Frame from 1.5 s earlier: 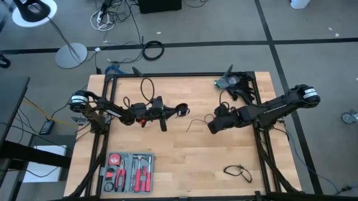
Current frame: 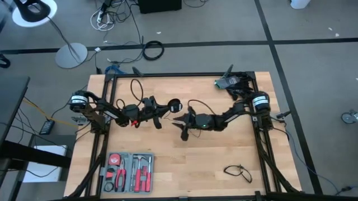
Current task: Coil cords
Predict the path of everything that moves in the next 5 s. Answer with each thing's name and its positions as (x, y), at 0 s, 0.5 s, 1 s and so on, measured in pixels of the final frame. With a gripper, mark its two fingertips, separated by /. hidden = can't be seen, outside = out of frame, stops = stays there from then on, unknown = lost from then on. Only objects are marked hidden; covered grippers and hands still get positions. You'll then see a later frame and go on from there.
thin dark wire: (186, 124) (189, 123) (191, 123) (194, 122) (198, 118) (198, 117) (194, 121) stops
robot's right gripper: (172, 123)/(173, 119) (170, 120)/(171, 118) (171, 121)/(171, 121) (189, 118)/(189, 118) (198, 108)/(198, 108) (184, 107)/(184, 107) (176, 117)/(176, 117) (190, 124)/(191, 121) (203, 121)/(205, 119) (181, 120)/(182, 117) (177, 123)/(179, 119)

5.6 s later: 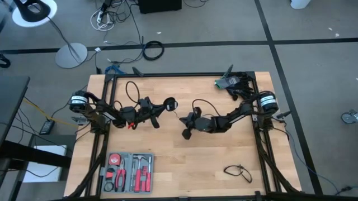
black wire spool: (171, 104) (174, 105) (178, 106) (177, 105) (173, 104) (172, 103) (174, 103) (176, 102) (178, 103) stops
thin dark wire: (191, 121) (191, 119) (190, 118) (186, 118) (181, 119) stops
robot's left gripper: (167, 105)/(167, 105) (169, 109)/(169, 109) (175, 107)/(175, 107) (175, 105)/(175, 105) (168, 104)/(168, 104) (168, 104)/(168, 104) (173, 104)/(173, 104) stops
robot's right gripper: (180, 119)/(180, 119) (186, 108)/(186, 108) (175, 111)/(175, 111) (177, 123)/(178, 121) (181, 125)/(182, 123) (179, 118)/(179, 115) (179, 115)/(179, 112) (179, 116)/(179, 114) (185, 121)/(186, 119) (179, 121)/(180, 119) (174, 118)/(174, 115)

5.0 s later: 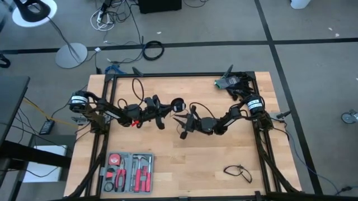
thin dark wire: (181, 119) (181, 120) (181, 120) (181, 120) (181, 120) (181, 121) (184, 122) (189, 122) (192, 120) (191, 118) (190, 122)
robot's right gripper: (174, 118)/(174, 115) (175, 116)/(176, 114) (174, 115)/(174, 115) (175, 118)/(175, 116) (174, 116)/(176, 112) (175, 114)/(176, 113) (184, 110)/(184, 110) (190, 113)/(190, 113) (192, 106)/(192, 106) (182, 114)/(182, 114) (179, 113)/(179, 113)

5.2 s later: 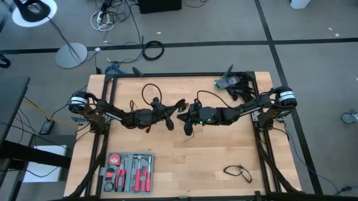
black wire spool: (182, 106) (178, 104) (174, 103) (171, 102) (171, 102) (171, 103) (173, 106) (177, 108) (178, 107) (175, 105) (173, 104)
thin dark wire: (190, 123) (187, 125) (183, 127) (181, 128) (181, 128) (184, 128) (193, 119) (192, 114) (186, 115) (179, 118) (175, 120)
robot's left gripper: (178, 106)/(178, 106) (173, 104)/(173, 104) (167, 103)/(167, 103) (168, 103)/(168, 103) (168, 103)/(168, 103) (168, 103)/(168, 103) (169, 106)/(169, 106) (173, 110)/(173, 110) (176, 107)/(176, 107) (171, 104)/(171, 104) (170, 105)/(170, 105)
robot's right gripper: (177, 117)/(178, 116) (190, 124)/(192, 122) (188, 123)/(189, 121) (172, 125)/(174, 121) (171, 124)/(173, 120) (172, 122)/(172, 122) (188, 114)/(188, 114) (185, 102)/(185, 102) (174, 115)/(174, 115) (186, 126)/(187, 125) (188, 127)/(188, 126)

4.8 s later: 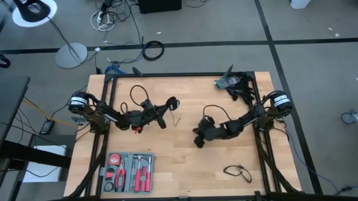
thin dark wire: (175, 119) (175, 120) (177, 118) (181, 112) (185, 106) (182, 107) (181, 114) (178, 117) (172, 117) (174, 117) (176, 117)
robot's right gripper: (193, 130)/(193, 129) (180, 128)/(180, 126) (175, 128)/(177, 124) (183, 120)/(183, 120) (189, 103)/(189, 103) (178, 107)/(178, 107) (173, 120)/(173, 119) (188, 125)/(188, 124) (187, 125)/(187, 124) (174, 125)/(175, 122) (172, 124)/(174, 119)

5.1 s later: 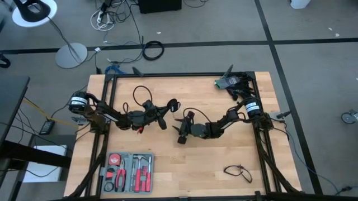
black wire spool: (174, 106) (175, 106) (175, 106) (176, 108) (177, 114) (179, 111) (180, 108) (179, 106) (178, 106) stops
thin dark wire: (176, 117) (176, 117) (178, 118) (182, 116) (187, 109) (182, 112) (181, 116) (181, 118) stops
robot's left gripper: (170, 107)/(170, 107) (171, 107)/(171, 107) (171, 107)/(171, 107) (171, 109)/(171, 109) (173, 114)/(173, 114) (175, 111)/(175, 111) (176, 108)/(176, 108) (174, 107)/(174, 107) stops
robot's right gripper: (173, 125)/(175, 119) (174, 121)/(176, 116) (177, 119)/(177, 118) (191, 118)/(191, 118) (186, 108)/(186, 108) (180, 112)/(180, 112) (176, 118)/(176, 118) (179, 119)/(179, 119) (174, 124)/(174, 124) (182, 129)/(182, 129) (186, 129)/(186, 129)

